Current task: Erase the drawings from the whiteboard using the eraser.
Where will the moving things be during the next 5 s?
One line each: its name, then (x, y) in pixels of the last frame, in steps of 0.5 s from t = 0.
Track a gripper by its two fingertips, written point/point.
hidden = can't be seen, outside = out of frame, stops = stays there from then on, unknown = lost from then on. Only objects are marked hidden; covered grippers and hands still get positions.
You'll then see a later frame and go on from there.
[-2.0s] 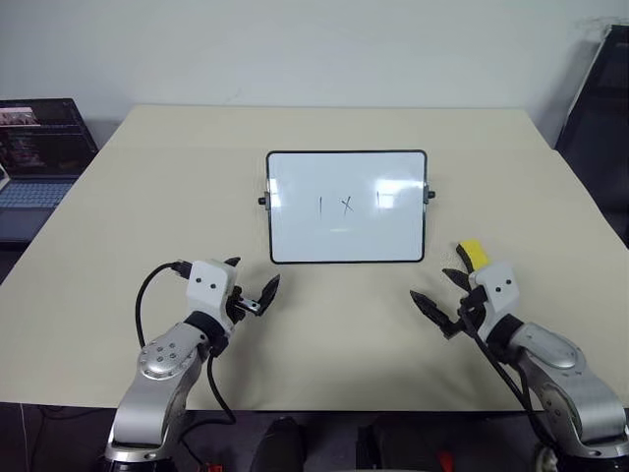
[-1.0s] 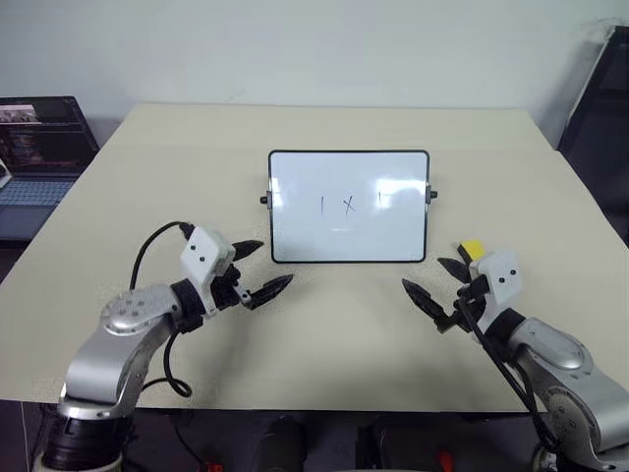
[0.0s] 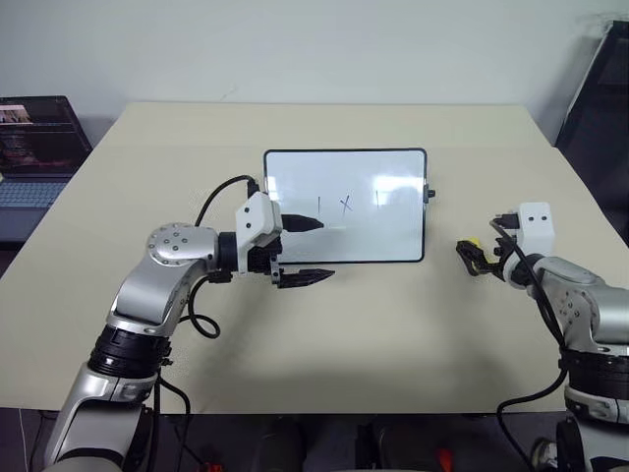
yellow and black eraser: (474, 257) (474, 257) (477, 255) (448, 244) (426, 221) (404, 198) (386, 180) (381, 198) (376, 216) stops
left gripper: (324, 225)/(335, 272) (334, 230)/(346, 277) (328, 239)/(341, 285) (279, 223)/(307, 255) (284, 219)/(312, 251) (289, 215)/(318, 247) (297, 211)/(325, 243) (302, 214)/(329, 246) (308, 217)/(333, 249) stops
right gripper: (457, 244)/(494, 235) (452, 252)/(486, 241) (462, 245)/(481, 240) (429, 241)/(449, 233) (409, 219)/(428, 212) (389, 198)/(406, 190) (372, 181)/(389, 173) (368, 200)/(384, 192) (364, 219)/(379, 210) stops

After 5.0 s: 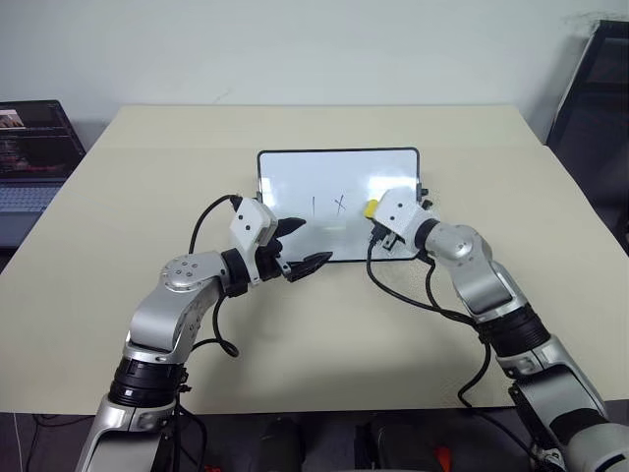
yellow and black eraser: (377, 211) (384, 223) (382, 242) (366, 218) (359, 194) (354, 193) (354, 204) (354, 215) (359, 229) (367, 241) (377, 244)
left gripper: (307, 221)/(333, 253) (283, 224)/(313, 250) (273, 224)/(306, 248) (271, 226)/(303, 249) (272, 225)/(303, 251) (272, 225)/(304, 252) (272, 226)/(304, 252) (272, 226)/(304, 253) (268, 224)/(301, 249) (262, 221)/(296, 243) (255, 223)/(290, 242)
right gripper: (366, 215)/(380, 206) (367, 222)/(385, 213) (362, 240)/(382, 229) (347, 218)/(365, 204) (345, 196)/(359, 182) (343, 198)/(355, 183) (344, 210)/(355, 195) (346, 221)/(355, 206) (346, 233)/(359, 219) (346, 241)/(365, 229) (354, 242)/(375, 231)

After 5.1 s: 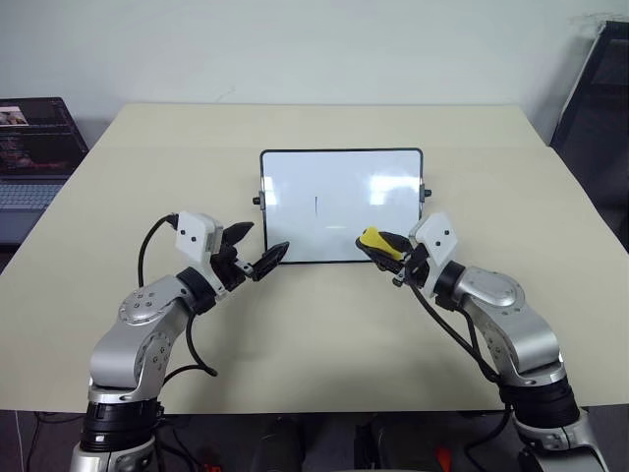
yellow and black eraser: (379, 244) (341, 207) (328, 187) (323, 189) (320, 210) (323, 227) (326, 232) (382, 231) (447, 247) (463, 256) (464, 261)
left gripper: (254, 223)/(289, 242) (247, 225)/(282, 245) (257, 223)/(288, 247) (268, 226)/(297, 250) (270, 231)/(299, 256) (272, 232)/(301, 257) (275, 232)/(305, 258) (318, 235)/(339, 269) (371, 239)/(383, 283) (384, 237)/(395, 282) (372, 230)/(387, 273)
right gripper: (356, 242)/(377, 231) (324, 209)/(340, 194) (317, 192)/(330, 175) (314, 195)/(325, 179) (314, 217)/(321, 201) (318, 234)/(323, 218) (321, 240)/(326, 223) (372, 234)/(385, 220) (433, 243)/(452, 235) (443, 246)/(468, 237) (434, 242)/(467, 231)

